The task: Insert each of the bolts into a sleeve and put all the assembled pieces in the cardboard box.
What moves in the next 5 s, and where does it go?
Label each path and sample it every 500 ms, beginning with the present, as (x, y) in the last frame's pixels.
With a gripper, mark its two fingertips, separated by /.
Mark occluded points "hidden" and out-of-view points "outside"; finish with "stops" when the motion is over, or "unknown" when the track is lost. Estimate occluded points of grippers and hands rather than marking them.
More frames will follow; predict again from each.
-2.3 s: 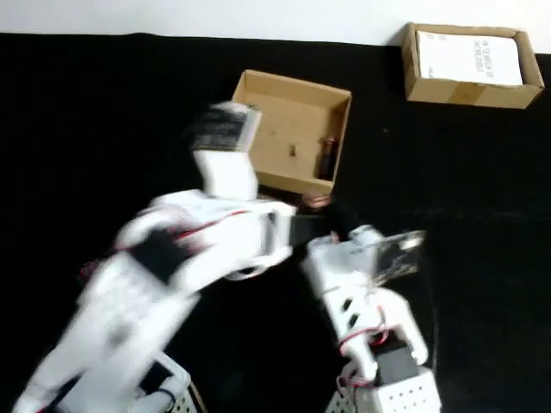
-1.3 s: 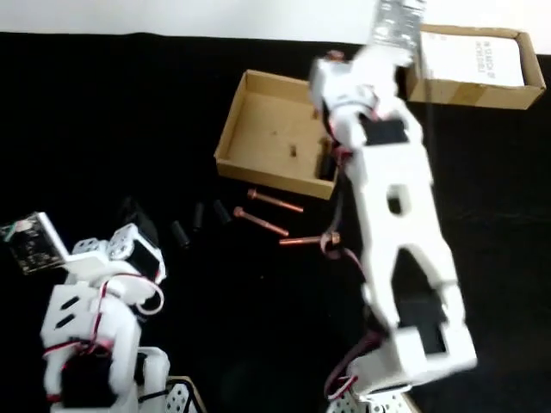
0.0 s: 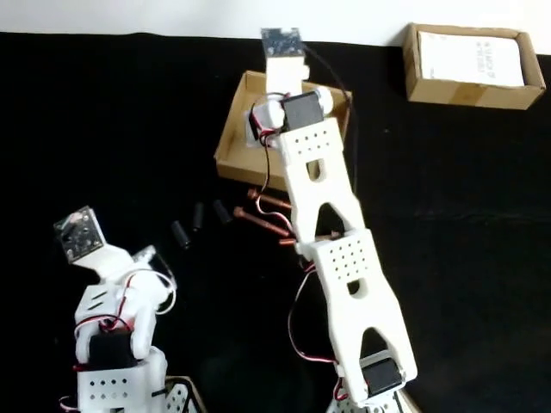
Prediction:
black sleeve: (222, 212) hidden hidden hidden hidden hidden (291, 147) (370, 203) (407, 223) (415, 230) (420, 231)
left gripper: (143, 244)/(153, 249) (134, 249)/(145, 253) (130, 253)/(140, 257) (126, 256)/(135, 260) (126, 256)/(135, 260) (126, 256)/(135, 260) (127, 248)/(137, 250) (159, 217)/(176, 217) (216, 202)/(241, 200) (242, 210)/(266, 208) (244, 209)/(259, 207)
right gripper: (287, 158)/(310, 155) (262, 172)/(284, 168) (237, 194)/(257, 189) (215, 213)/(231, 206) (225, 175)/(241, 169) (234, 138)/(251, 132) (283, 153)/(301, 150) (362, 205)/(379, 206) (398, 223)/(416, 228) (405, 229)/(424, 235) (409, 230)/(428, 236)

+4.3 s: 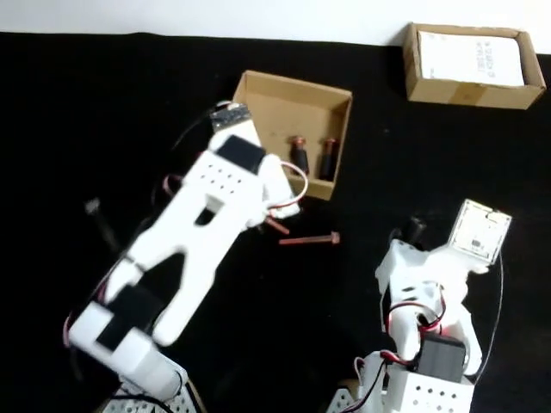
copper bolt: (263, 217) (263, 217) (264, 207) (268, 183) (265, 175) (258, 146) (313, 140) (331, 147) (336, 156) (339, 179) (331, 157)
black sleeve: (413, 230) (418, 231) (411, 226) (388, 213) (361, 208) (336, 211) (326, 212) hidden hidden hidden hidden
left gripper: (241, 211)/(269, 208) (243, 210)/(262, 207) (247, 198)/(262, 195) (255, 169)/(270, 166) (255, 161)/(270, 161) (250, 144)/(265, 148) (305, 139)/(320, 145) (323, 145)/(338, 152) (329, 154)/(343, 161) (331, 178)/(346, 184) (325, 156)/(339, 163)
right gripper: (403, 229)/(422, 234) (407, 229)/(426, 235) (401, 225)/(420, 230) (378, 213)/(398, 215) (352, 211)/(372, 209) (327, 214)/(346, 211) (316, 215)/(336, 212) stops

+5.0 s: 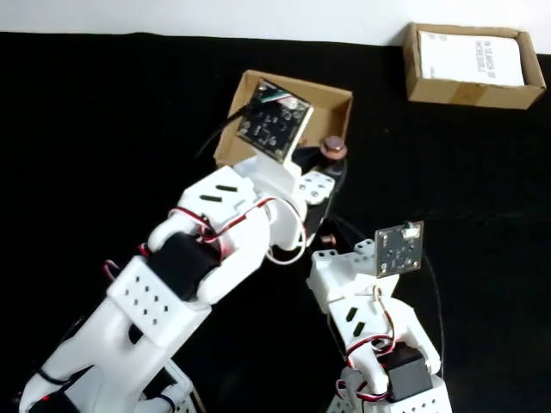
copper bolt: (331, 157) (329, 168) (326, 181) (321, 206) (343, 157) (307, 89) (287, 114) (266, 139) (264, 148) hidden (264, 149)
black sleeve: hidden hidden hidden (322, 213) (340, 168) (307, 89) hidden hidden hidden hidden (263, 142)
left gripper: (325, 156)/(339, 163) (322, 167)/(337, 174) (318, 180)/(332, 188) (303, 200)/(331, 225) (210, 204)/(236, 209) (140, 256)/(155, 256) (141, 259)/(154, 260) (141, 263)/(153, 263) (141, 263)/(152, 264) (118, 264)/(129, 263) (101, 268)/(112, 268)
right gripper: (315, 215)/(335, 213) (315, 215)/(334, 213) (314, 215)/(334, 213) (313, 216)/(333, 213) (331, 168)/(350, 168) (299, 91)/(317, 90) (278, 114)/(295, 111) (256, 137)/(273, 132) (252, 142)/(276, 135) (216, 162)/(243, 156) (194, 204)/(219, 200)

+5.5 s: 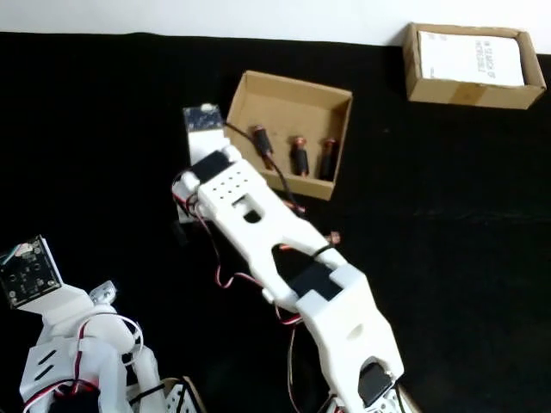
copper bolt: (311, 242) (311, 242) (311, 242) (311, 242) (311, 242) (311, 242) (311, 242) hidden hidden (312, 235) (309, 207)
black sleeve: (198, 215) hidden hidden hidden (335, 117) (423, 201) (512, 284) (533, 300) (534, 299) (537, 297) (501, 268)
left gripper: (96, 270)/(107, 269) (96, 270)/(107, 269) (97, 268)/(109, 268) (116, 250)/(129, 251) (169, 204)/(189, 210) (224, 212)/(241, 225) (280, 220)/(293, 241) (312, 221)/(321, 246) (318, 226)/(325, 247) (319, 228)/(323, 241) (316, 198)/(321, 210)
right gripper: (191, 216)/(215, 213) (188, 220)/(208, 217) (196, 195)/(212, 193) (243, 119)/(261, 120) (326, 118)/(345, 123) (415, 198)/(431, 207) (503, 277)/(518, 292) (524, 293)/(539, 308) (526, 291)/(540, 307) (528, 289)/(543, 304) (492, 263)/(509, 275)

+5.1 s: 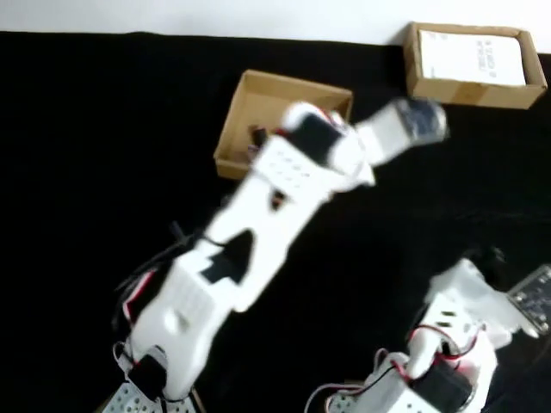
copper bolt: (308, 200) (258, 197) (230, 201) (238, 205) (259, 186) (298, 156) (337, 125) (344, 129) (349, 133) (346, 146) (339, 170)
black sleeve: (492, 261) (404, 244) (347, 223) (338, 200) (333, 189) (333, 188) (333, 188) hidden hidden hidden hidden
left gripper: (315, 190)/(321, 202) (256, 192)/(267, 202) (224, 198)/(237, 207) (231, 203)/(245, 210) (250, 185)/(266, 193) (290, 154)/(305, 162) (330, 123)/(345, 131) (337, 126)/(353, 134) (342, 131)/(357, 139) (339, 145)/(354, 153) (327, 165)/(352, 178)
right gripper: (483, 257)/(500, 268) (395, 244)/(414, 247) (337, 226)/(357, 223) (328, 202)/(348, 199) (324, 192)/(343, 189) stops

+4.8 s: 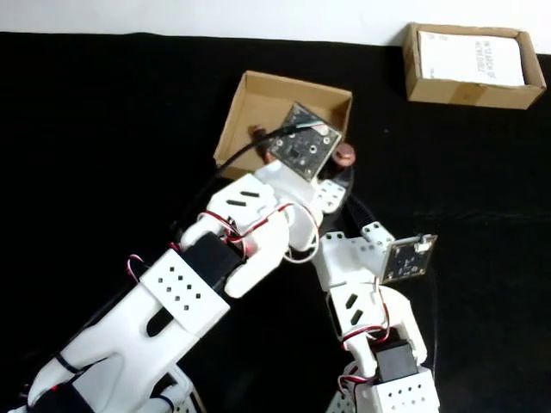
copper bolt: (342, 162) (334, 183) (366, 145) (330, 106) (305, 107) (292, 142) (283, 153) hidden (284, 154) stops
black sleeve: hidden (333, 189) (364, 155) (330, 108) (309, 79) hidden hidden hidden (283, 150) stops
left gripper: (334, 161)/(350, 169) (317, 172)/(356, 193) (214, 178)/(237, 185) (154, 200)/(170, 202) (121, 219)/(132, 217) (126, 227)/(136, 227) (117, 232)/(127, 232) (84, 242)/(94, 239) (46, 267)/(55, 263) (42, 278)/(51, 273) (40, 286)/(48, 281)
right gripper: (324, 191)/(343, 188) (324, 192)/(343, 188) (354, 155)/(375, 156) (320, 110)/(340, 110) (297, 104)/(314, 103) (285, 138)/(301, 136) (265, 158)/(285, 153) (233, 182)/(257, 174) (184, 218)/(206, 207) (178, 228)/(196, 219) (176, 232)/(190, 224)

